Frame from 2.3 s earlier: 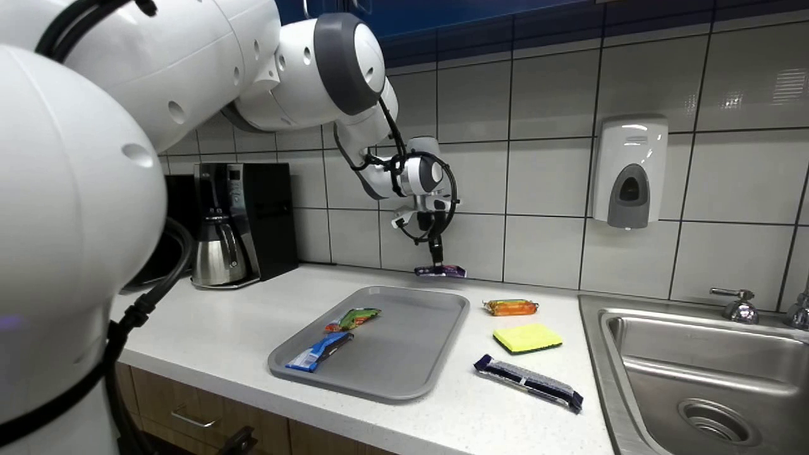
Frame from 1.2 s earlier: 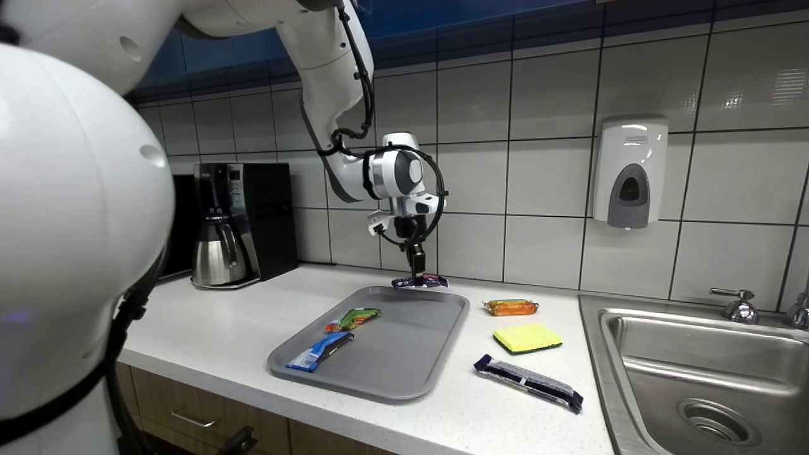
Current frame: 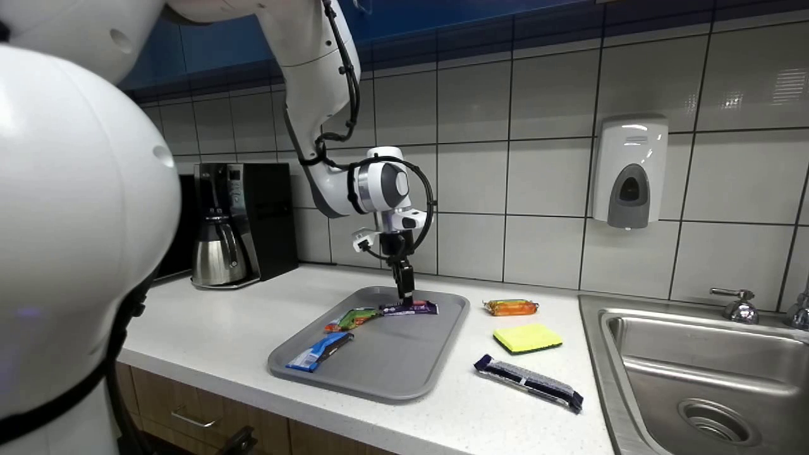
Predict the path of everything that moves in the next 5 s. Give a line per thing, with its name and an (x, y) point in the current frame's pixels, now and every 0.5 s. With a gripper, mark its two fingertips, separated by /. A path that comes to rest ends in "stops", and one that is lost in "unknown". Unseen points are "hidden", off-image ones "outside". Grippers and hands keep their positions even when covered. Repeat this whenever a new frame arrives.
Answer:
gripper: (410, 305)/(403, 298) (418, 301)/(408, 290) (442, 293)/(432, 282) (464, 292)/(455, 280) (483, 298)/(475, 286) (494, 300)/(486, 289) (511, 301)/(499, 291) (522, 310)/(506, 299) (519, 310)/(503, 300) (514, 311)/(507, 307) (514, 311)/(507, 306)

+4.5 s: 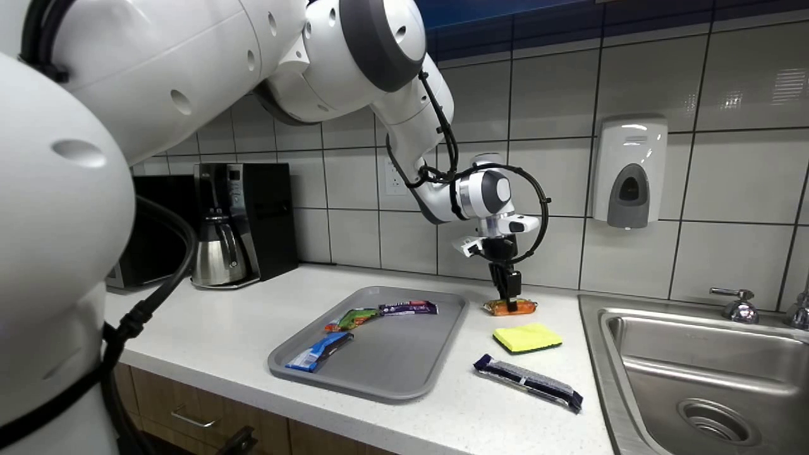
orange snack bar: (509, 307) (509, 304) (504, 295) (481, 293) (449, 303) (430, 315) (425, 325) (423, 330) stops
gripper: (514, 311)/(507, 306) (514, 311)/(507, 306) (512, 295)/(504, 291) (487, 295)/(479, 290) (451, 305)/(442, 300) (435, 318)/(425, 313) (430, 329)/(420, 324) (432, 328)/(415, 321) (431, 320)/(410, 309) (439, 318)/(420, 305) (478, 319)/(460, 302)

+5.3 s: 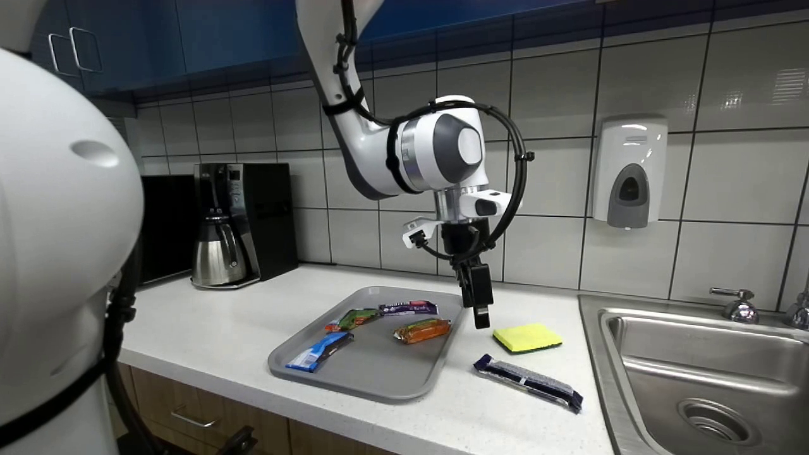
long dark blue snack bar: (528, 383) (528, 383) (528, 383) (528, 383) (528, 383) (528, 383) (528, 383) (528, 383) (528, 382) (528, 377) (523, 366)
gripper: (485, 327)/(469, 308) (483, 341)/(478, 320) (497, 348)/(498, 324) (518, 361)/(521, 335) (527, 378)/(530, 350) (532, 391)/(535, 363) (528, 398)/(531, 369) (524, 397)/(528, 369) (527, 394)/(529, 376) (528, 390)/(529, 379) (524, 377)/(526, 366)

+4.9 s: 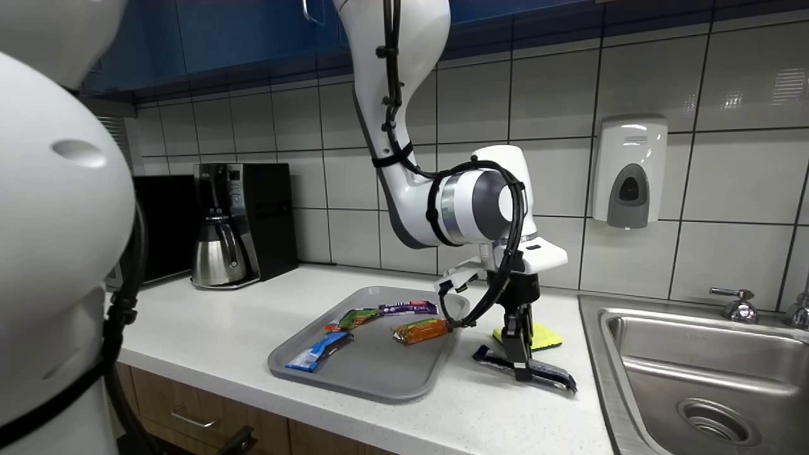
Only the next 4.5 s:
long dark blue snack bar: (525, 369) (510, 343) (475, 340) (440, 339) (419, 342) (399, 347) (390, 355) stops
gripper: (525, 381)/(526, 370) (513, 354)/(514, 344) (478, 348)/(478, 338) (443, 348)/(443, 339) (420, 351)/(422, 343) (396, 356)/(399, 347) (391, 362)/(395, 352) (383, 361)/(393, 340) (385, 343)/(389, 321) (395, 326)/(385, 307)

